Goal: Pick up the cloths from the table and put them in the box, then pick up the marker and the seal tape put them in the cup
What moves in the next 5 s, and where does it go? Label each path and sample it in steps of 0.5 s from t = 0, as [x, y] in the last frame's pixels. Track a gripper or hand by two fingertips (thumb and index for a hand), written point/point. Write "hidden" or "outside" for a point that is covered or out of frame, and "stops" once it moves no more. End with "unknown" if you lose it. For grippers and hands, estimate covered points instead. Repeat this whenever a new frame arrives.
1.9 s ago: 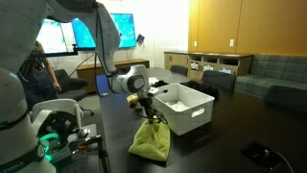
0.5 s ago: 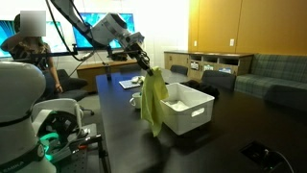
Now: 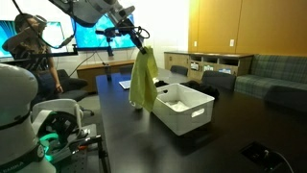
yellow-green cloth: [143, 81] [138, 87] [133, 93] [127, 99] [129, 105] [138, 109] [141, 115] [143, 122] [147, 130] [150, 138] [150, 138]
hand on the left: [38, 25]/[41, 22] [42, 30]/[45, 26] [44, 35]/[48, 32] [47, 40]/[50, 39] [41, 44]/[45, 44] [29, 48]/[33, 49] [19, 49]/[22, 51] [16, 51]/[19, 53] [17, 50]/[21, 51] [22, 47]/[26, 48] [30, 48]/[34, 50]
gripper: [145, 53]/[145, 53] [140, 58]/[139, 58] [132, 69]/[132, 69] [126, 78]/[126, 77] [124, 75]/[124, 74] [140, 82]/[140, 82] [140, 101]/[140, 100] [142, 115]/[143, 115] [151, 121]/[151, 120] [151, 120]/[159, 116] [139, 105]/[149, 99]

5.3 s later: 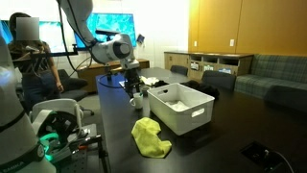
yellow-green cloth: [150, 138] [150, 138] [150, 138] [150, 138] [150, 138] [150, 138] [150, 139] [150, 138] [150, 137] [152, 126] [149, 102]
hand on the left: [31, 51]/[35, 53] [24, 54]/[28, 56] outside outside outside outside outside outside outside outside [35, 17]/[39, 19]
gripper: [133, 98]/[138, 93] [135, 100]/[135, 96] [138, 109]/[133, 103] [140, 119]/[132, 112] [145, 123]/[137, 117] [144, 123]/[137, 117] [144, 125]/[137, 120] [143, 126]/[140, 123] [146, 123]/[145, 122] [150, 107]/[150, 107] [151, 80]/[151, 80]

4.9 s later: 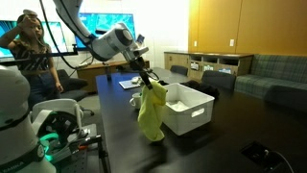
yellow-green cloth: [152, 110] [141, 82] [146, 63] [164, 62] [177, 70] [180, 84] [185, 108] stops
hand on the left: [32, 18]/[36, 21] [43, 13]/[48, 14] [63, 24]/[67, 25] [73, 38]/[77, 40] [72, 50]/[75, 52] [69, 57]/[72, 59] [54, 49]/[58, 50] [33, 49]/[37, 51] [23, 50]/[27, 51] [20, 54]/[24, 56] [25, 61]/[29, 63]
hand on the right: [59, 90]/[61, 92] [62, 90]/[65, 92] [68, 88]/[71, 90] [65, 89]/[68, 91] stops
gripper: [152, 89]/[151, 88] [143, 56]/[143, 56] [148, 34]/[148, 34] [167, 38]/[167, 39] [180, 48]/[179, 49] [184, 64]/[183, 65] [186, 71]/[183, 72] [178, 76]/[172, 75] [162, 93]/[157, 89] [146, 110]/[143, 104] [147, 114]/[144, 108]

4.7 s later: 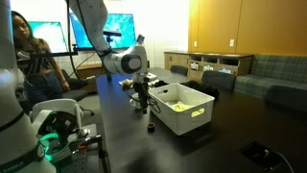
hand on the left: [23, 58]/[27, 60] [27, 64]/[31, 66] outside outside outside outside outside outside outside outside outside
gripper: [145, 113]/[142, 107] [149, 115]/[145, 108] [148, 122]/[145, 114] [150, 126]/[146, 118] [151, 128]/[147, 120] [153, 129]/[148, 121] [153, 129]/[148, 121] [153, 130]/[147, 122] [152, 130]/[147, 123] [151, 130]/[148, 126] [151, 130]/[148, 126]

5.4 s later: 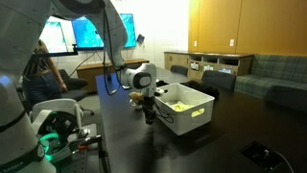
small dark tape roll: [149, 121] [146, 106] [142, 94] [139, 88] [137, 89] [135, 89] [135, 89] [136, 90] stops
hand on the left: outside [37, 51]/[41, 53] [43, 52]/[47, 54] [46, 59]/[50, 61] stops
hand on the right: [63, 90]/[66, 92] [63, 90]/[66, 92] [65, 88]/[68, 90] [62, 88]/[65, 90] [58, 87]/[61, 89] [56, 86]/[59, 88] [54, 86]/[58, 88] stops
gripper: [150, 124]/[147, 120] [148, 108]/[144, 107] [144, 96]/[139, 95] [141, 90]/[137, 89] [140, 94]/[135, 94] [138, 92]/[133, 92] [138, 90]/[133, 90] [139, 92]/[134, 92] [139, 94]/[134, 94] stops

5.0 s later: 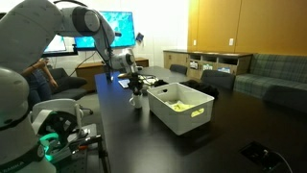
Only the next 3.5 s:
gripper: [140, 94]/[136, 94] [140, 93]/[136, 94] [142, 92]/[134, 93] [142, 89]/[134, 89] [143, 90]/[135, 90] [141, 99]/[135, 98] [133, 120]/[131, 116] [114, 127]/[115, 121]

